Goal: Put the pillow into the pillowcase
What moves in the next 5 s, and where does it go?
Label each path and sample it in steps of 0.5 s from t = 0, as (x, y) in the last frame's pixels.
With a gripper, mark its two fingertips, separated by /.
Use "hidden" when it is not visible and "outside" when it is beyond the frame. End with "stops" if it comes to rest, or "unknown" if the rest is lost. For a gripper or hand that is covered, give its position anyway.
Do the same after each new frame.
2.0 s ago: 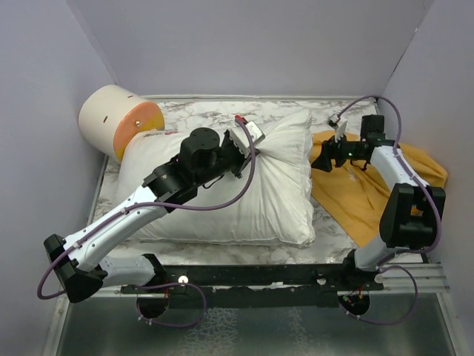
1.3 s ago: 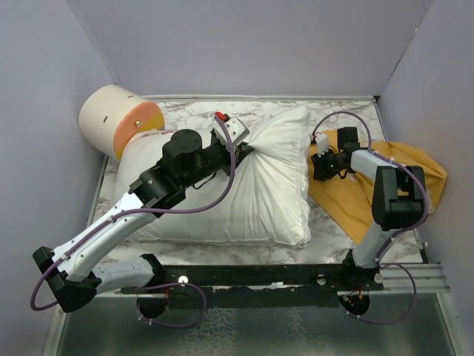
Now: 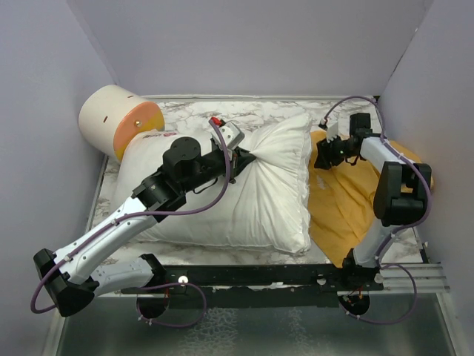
white pillow: (218, 188) (217, 190) (215, 194) (216, 195) (225, 191) (234, 189) (233, 191) (234, 190) (237, 186) (239, 182) (241, 177)
yellow pillowcase: (357, 191) (357, 191) (356, 190) (354, 186) (356, 184) (359, 179) (359, 179) (359, 179) (355, 175) (349, 171) (344, 167)
robot's left gripper: (254, 154)/(254, 154) (258, 160)/(258, 160) (263, 168)/(263, 168) (279, 173)/(279, 173) (290, 160)/(291, 160) (303, 156)/(303, 156) (299, 164)/(299, 164) (301, 161)/(301, 161) (306, 156)/(307, 156) (305, 142)/(305, 142) (296, 123)/(304, 136)
robot's right gripper: (314, 166)/(321, 161) (308, 158)/(315, 153) (313, 149)/(314, 148) (315, 129)/(316, 129) (314, 127)/(315, 127) (313, 130)/(314, 129) (316, 128)/(317, 127) (314, 131)/(314, 130) (313, 133)/(314, 132) (312, 133)/(313, 132) (310, 135)/(311, 134)

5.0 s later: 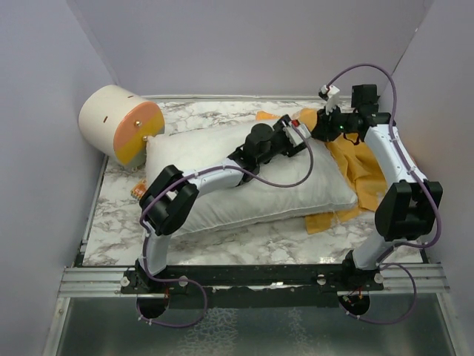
white pillow: (241, 177) (241, 177) (241, 177) (238, 175) (231, 172) (224, 169) (222, 169) (221, 169) (219, 169) (217, 165) (219, 165)
yellow pillowcase: (344, 167) (350, 167) (353, 167) (353, 165) (349, 163) (344, 161) (344, 162) (345, 160) (345, 157) (345, 163) (346, 164)
robot's left gripper: (296, 122)/(305, 136) (279, 132)/(294, 148) (290, 157)/(302, 185) (332, 188)/(322, 215) (313, 184)/(313, 184) (300, 180)/(300, 180) (297, 176)/(297, 176) (297, 176)/(297, 176) (294, 173)/(294, 173) (291, 156)/(291, 157) (294, 156)/(294, 156)
robot's right gripper: (310, 135)/(312, 134) (336, 136)/(349, 128) (342, 161)/(354, 156) (349, 168)/(361, 163) (347, 176)/(359, 172) (326, 188)/(334, 182) (313, 191)/(319, 188) (318, 183)/(319, 183) (322, 168)/(323, 167) (315, 178)/(316, 177) (313, 178)/(313, 177)

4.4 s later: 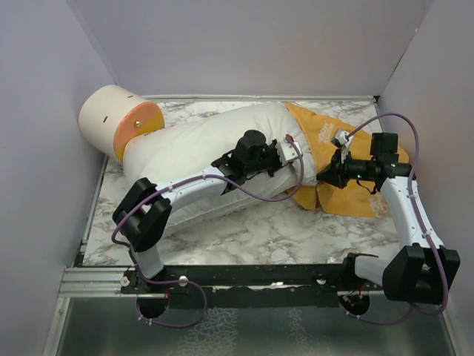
white pillow: (217, 165) (219, 165) (222, 165) (226, 165) (230, 165) (236, 165) (238, 165) (239, 165) (239, 165) (239, 166) (239, 162)
yellow pillowcase: (345, 162) (346, 164) (347, 166) (349, 169) (350, 172) (355, 176) (357, 178) (358, 178) (358, 178) (358, 178) (355, 167)
robot's left gripper: (291, 157)/(291, 157) (293, 155)/(293, 156) (294, 152)/(295, 152) (306, 147)/(306, 147) (313, 175)/(313, 176) (322, 178)/(322, 179) (312, 178)/(319, 187) (302, 173)/(309, 184) (325, 194)/(324, 217) (328, 190)/(328, 195) (328, 168)/(328, 169)
robot's right gripper: (315, 177)/(316, 176) (313, 178)/(313, 177) (312, 184)/(313, 183) (311, 167)/(312, 166) (315, 173)/(315, 172) (321, 169)/(322, 168) (327, 191)/(329, 188) (332, 160)/(338, 152) (339, 186)/(348, 178) (337, 187)/(344, 182) (342, 176)/(352, 168)

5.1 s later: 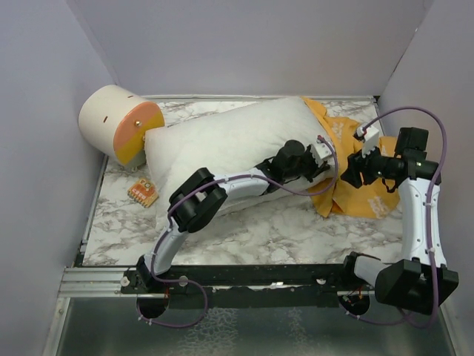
white pillow: (239, 161) (239, 156) (242, 155) (245, 155) (248, 154) (247, 157) (247, 157) (247, 157) (248, 154) (247, 156) (238, 164)
yellow pillowcase: (354, 165) (352, 161) (354, 162) (356, 164) (358, 165) (361, 168) (364, 168) (358, 167) (354, 165) (354, 167) (349, 173)
robot's left gripper: (328, 166)/(329, 166) (334, 164)/(334, 165) (333, 164)/(334, 164) (336, 160)/(336, 160) (339, 167)/(339, 167) (323, 189)/(329, 198) (306, 181)/(318, 197) (297, 88)/(317, 106) (287, 111)/(300, 124) (294, 122)/(294, 122) (290, 138)/(290, 138)
robot's right gripper: (342, 177)/(352, 169) (338, 174)/(348, 169) (343, 170)/(350, 169) (340, 165)/(341, 165) (336, 166)/(337, 165) (342, 165)/(350, 158) (342, 139)/(352, 134) (330, 119)/(340, 117) (323, 121)/(326, 120) (322, 115)/(322, 114) (303, 104)/(303, 104)

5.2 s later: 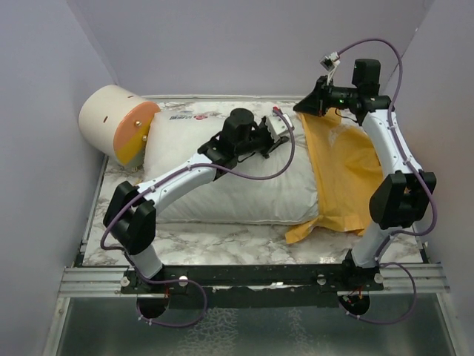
yellow pillowcase: (345, 175) (347, 179) (344, 183) (344, 185) (346, 186) (346, 187) (346, 188) (347, 187) (346, 186) (345, 181) (347, 178)
robot's left gripper: (289, 138)/(289, 139) (290, 147)/(291, 147) (294, 148)/(294, 148) (285, 146)/(286, 146) (287, 147)/(287, 148) (289, 149)/(289, 149) (294, 145)/(294, 145) (294, 145)/(295, 146) (295, 146)/(295, 146) (300, 136)/(300, 136) (275, 106)/(291, 120)
robot's right gripper: (294, 108)/(294, 107) (307, 111)/(307, 111) (272, 127)/(273, 126) (309, 135)/(315, 128) (323, 127)/(332, 123) (316, 116)/(317, 116) (304, 104)/(304, 104) (317, 123)/(327, 118) (314, 122)/(315, 122) (299, 116)/(302, 114) (326, 130)/(341, 119)

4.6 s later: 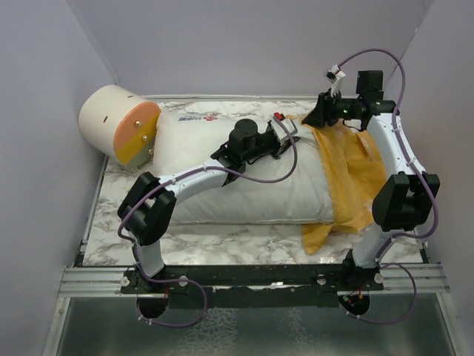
white pillow: (240, 170) (241, 168) (242, 165) (243, 163) (243, 151) (244, 152) (244, 152) (242, 152) (240, 151) (237, 150) (238, 147)
yellow pillowcase: (345, 180) (347, 178) (350, 176) (352, 174) (354, 151) (351, 150) (351, 150) (350, 149) (348, 148) stops
robot's left gripper: (296, 133)/(298, 137) (266, 105)/(283, 118) (297, 193)/(296, 221) (293, 193)/(292, 197) (303, 165)/(303, 165) (305, 170)/(305, 170) (305, 170)/(305, 170) (305, 170)/(305, 170) (306, 157)/(306, 157) (304, 162)/(304, 162) (302, 153)/(303, 153)
robot's right gripper: (302, 122)/(308, 118) (326, 138)/(341, 126) (326, 172)/(341, 159) (328, 178)/(344, 166) (337, 175)/(355, 165) (343, 155)/(354, 150) (342, 154)/(352, 150) (343, 157)/(346, 155) (312, 136)/(313, 135) (310, 153)/(311, 152) (322, 142)/(336, 131)

